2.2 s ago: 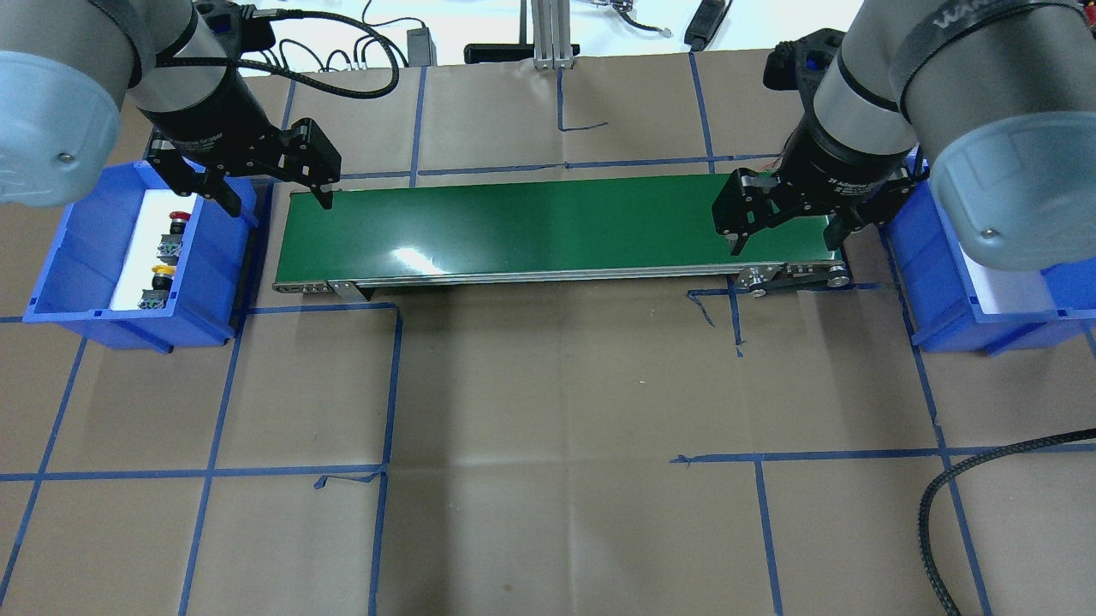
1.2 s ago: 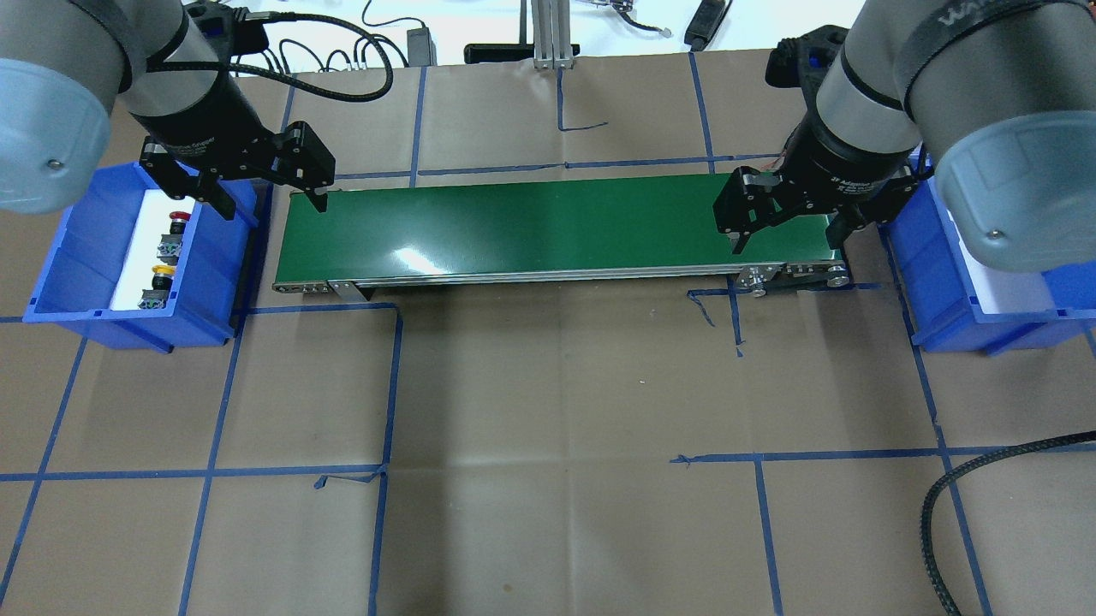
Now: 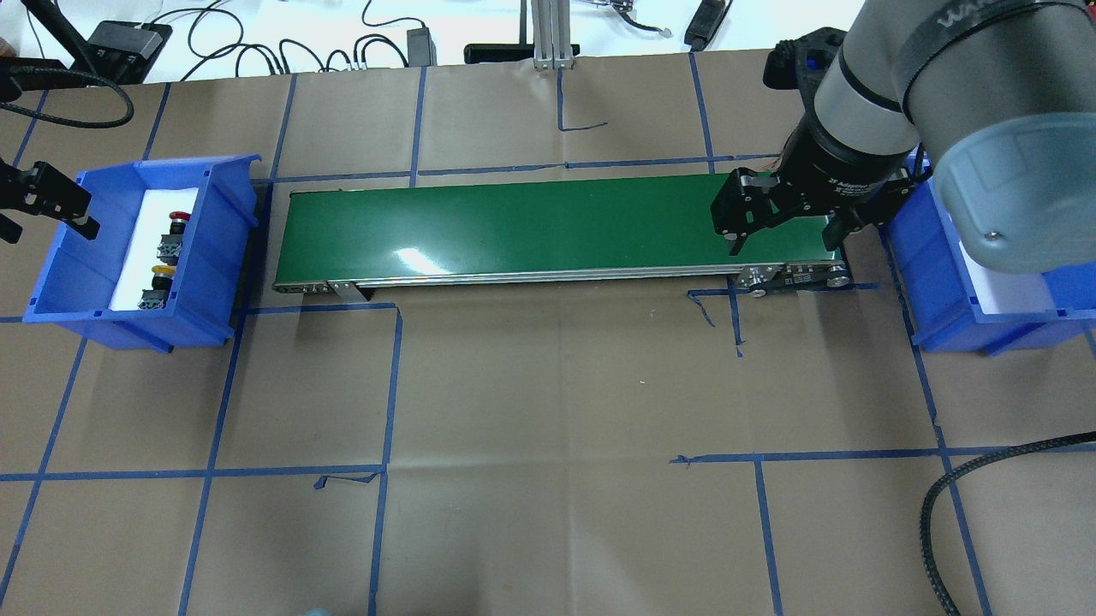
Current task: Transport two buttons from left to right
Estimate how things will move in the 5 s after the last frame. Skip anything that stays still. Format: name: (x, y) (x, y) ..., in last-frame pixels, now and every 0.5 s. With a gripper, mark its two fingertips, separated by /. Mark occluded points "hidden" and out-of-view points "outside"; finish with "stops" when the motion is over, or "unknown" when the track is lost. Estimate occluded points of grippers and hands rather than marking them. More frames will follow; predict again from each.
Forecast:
yellow-capped push button: (157, 287) (157, 287) (157, 287) (157, 287) (155, 286) (142, 278) (106, 257) (108, 223) (235, 200) (324, 200) (360, 220)
robot's left gripper: (22, 236)/(94, 232) (51, 244)/(115, 241) (97, 263)/(155, 260) (131, 293)/(187, 291) (135, 297)/(187, 295) (146, 292)/(171, 291) (95, 258)/(123, 256) (81, 224)/(110, 222) (214, 192)/(244, 186) (331, 203)/(359, 198) (351, 226)/(377, 221)

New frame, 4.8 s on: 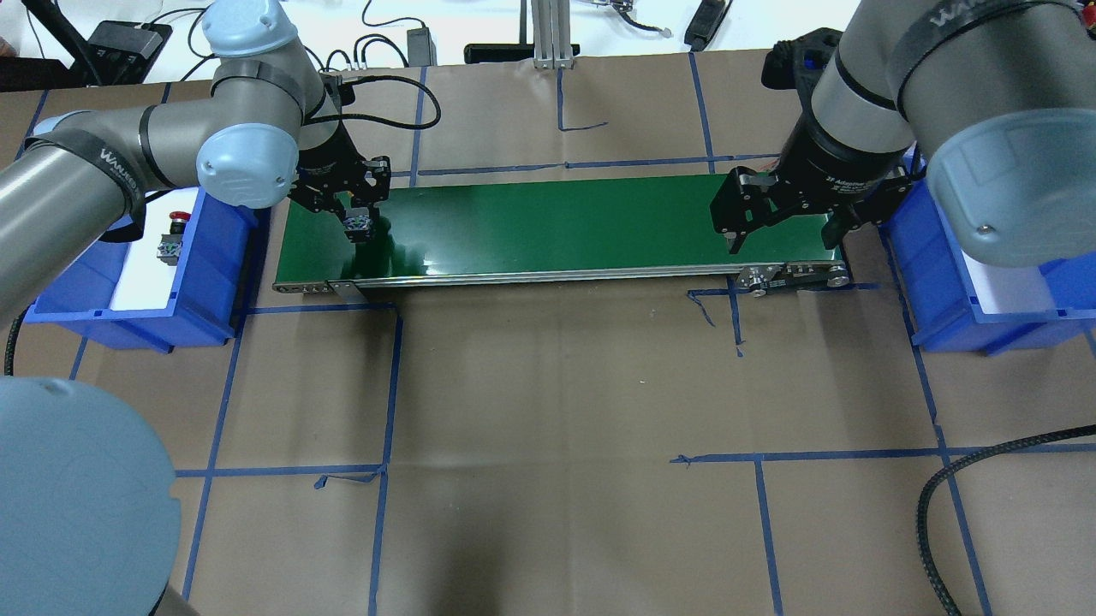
yellow-capped push button: (358, 216) (367, 228) (386, 227) (401, 225) (416, 224) (431, 224) (447, 222) (463, 222) (479, 221) (493, 220) (509, 219)
robot's left gripper: (348, 220)/(375, 215) (352, 228)/(379, 222) (309, 192)/(372, 180) (262, 142)/(333, 133) (160, 141)/(231, 131) (78, 174)/(144, 169) (82, 202)/(142, 198) (118, 217)/(174, 215) (144, 238)/(197, 236) (154, 241)/(195, 240) (156, 232)/(181, 232)

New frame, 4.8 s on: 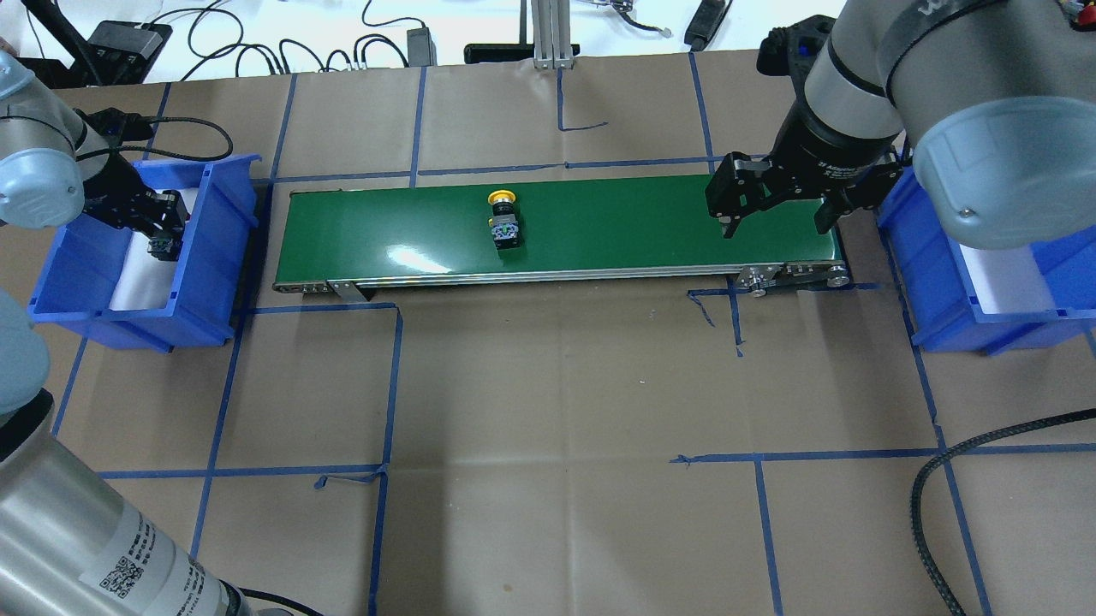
yellow-capped push button: (504, 219) (520, 219) (535, 217) (552, 217) (568, 216) (586, 216) (601, 215) (618, 214) (635, 214) (652, 213) (668, 212)
red-capped push button: (168, 234) (139, 215) (93, 198) (128, 186) (223, 183) (303, 192) (324, 216) (342, 231) (358, 231) (374, 230) (390, 229)
robot's left gripper: (161, 238)/(185, 237) (135, 218)/(161, 218) (82, 198)/(111, 197) (119, 186)/(149, 183) (220, 175)/(250, 172) (290, 193)/(319, 188) (313, 219)/(340, 214) (319, 230)/(351, 223) (291, 202)/(353, 190) (275, 183)/(345, 172) (243, 194)/(322, 182)
robot's right gripper: (728, 230)/(814, 227) (728, 228)/(814, 225) (727, 226)/(812, 223) (721, 219)/(804, 216) (710, 205)/(788, 203) (701, 186)/(776, 185) (694, 173)/(765, 172) (683, 149)/(752, 149) (649, 148)/(714, 153) (654, 171)/(717, 176) (660, 195)/(721, 199)

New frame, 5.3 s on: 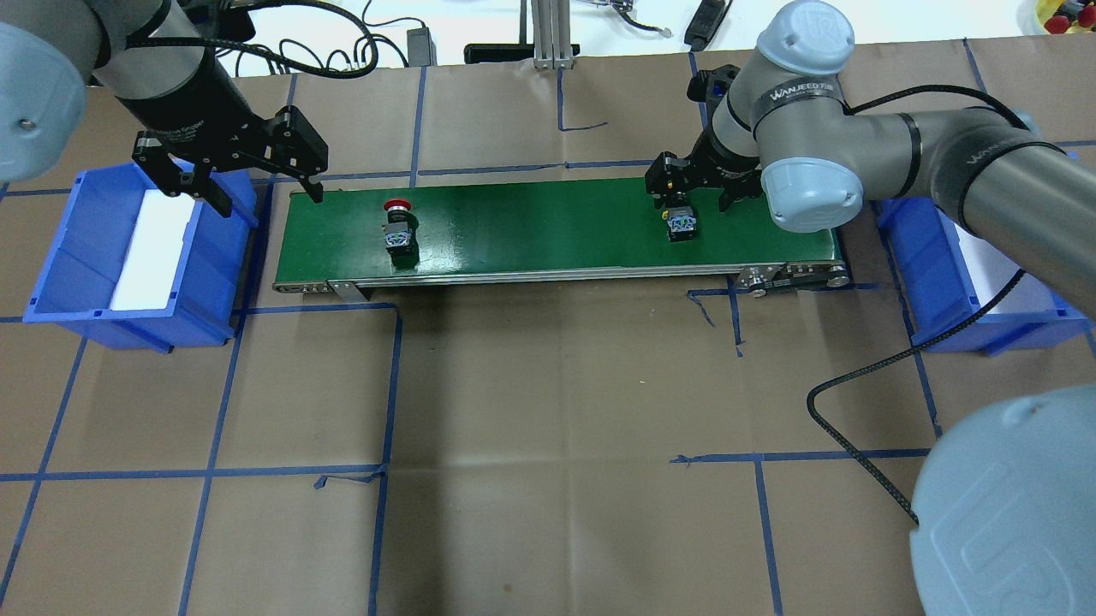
yellow-capped push button: (678, 212) (709, 210) (740, 207) (834, 216) (932, 225) (1029, 235) (1008, 264) (1000, 280) stops
red-capped push button: (399, 228) (414, 227) (429, 226) (445, 225) (462, 225) (478, 224) (493, 224) (508, 222) (522, 222) (538, 221) (554, 221)
robot's left gripper: (234, 209)/(317, 195) (242, 225)/(327, 209) stops
robot's right gripper: (660, 202)/(719, 205) (677, 219)/(722, 220) (724, 223)/(752, 222) (843, 171)/(874, 168) (990, 176)/(1023, 173) (1008, 243)/(1040, 241) (987, 276)/(1017, 273) (982, 291)/(1011, 289) (976, 295)/(1017, 291) (979, 279)/(1047, 273) (999, 221)/(1077, 218)

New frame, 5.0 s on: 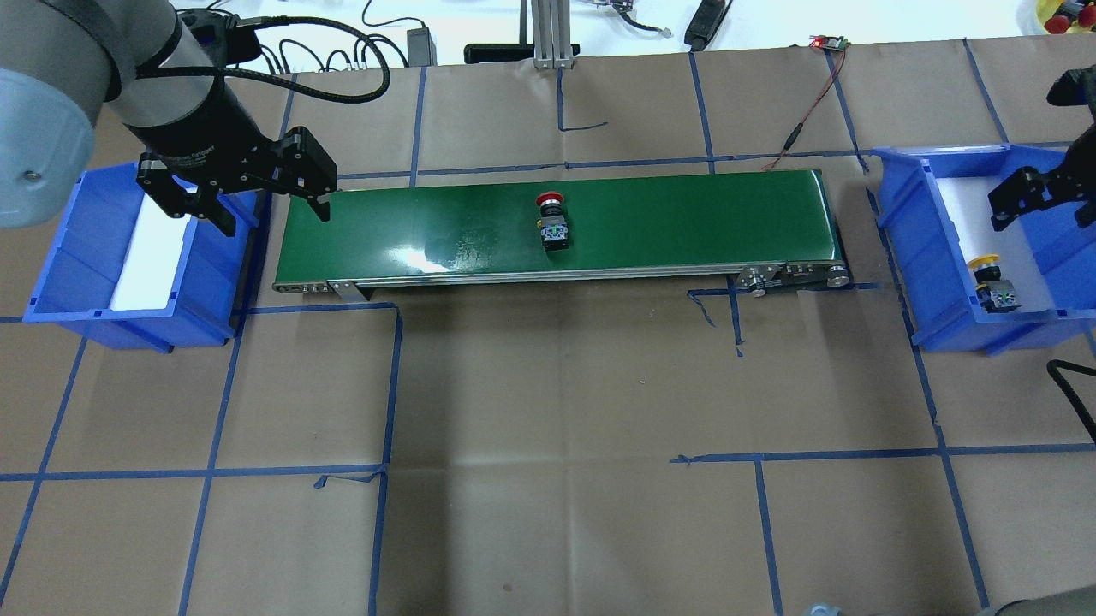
red-capped push button: (553, 221) (569, 219) (583, 219) (601, 218) (617, 217) (634, 216) (650, 216) (667, 215) (683, 214) (703, 214) (767, 196)
robot's right gripper: (999, 224)/(1077, 221) (951, 160)/(1034, 160) (858, 149)/(940, 146) (799, 148)/(879, 145) (766, 151)/(846, 148) (720, 167)/(797, 164) (676, 181)/(746, 178) (669, 196)/(734, 194) (659, 209)/(721, 208) (666, 219)/(723, 217) (739, 212)/(769, 211)

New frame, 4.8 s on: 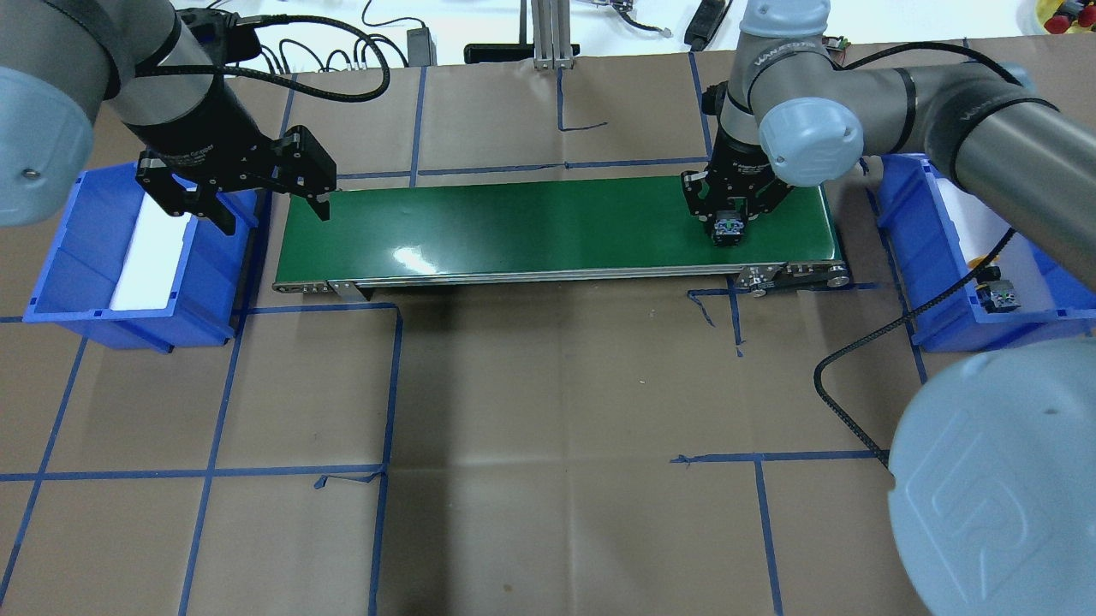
red-capped push button: (728, 216) (849, 156) (1020, 147) (1015, 169) (1001, 191) (985, 207) (970, 213) stops
robot's right gripper: (710, 226)/(741, 226) (820, 163)/(854, 162) (991, 154)/(1026, 150) (1000, 194)/(1030, 190) (981, 206)/(1009, 203) (963, 224)/(990, 221) (949, 225)/(982, 222) (956, 196)/(1016, 190) (969, 150)/(1047, 151) (890, 146)/(981, 148) (800, 213)/(897, 218)

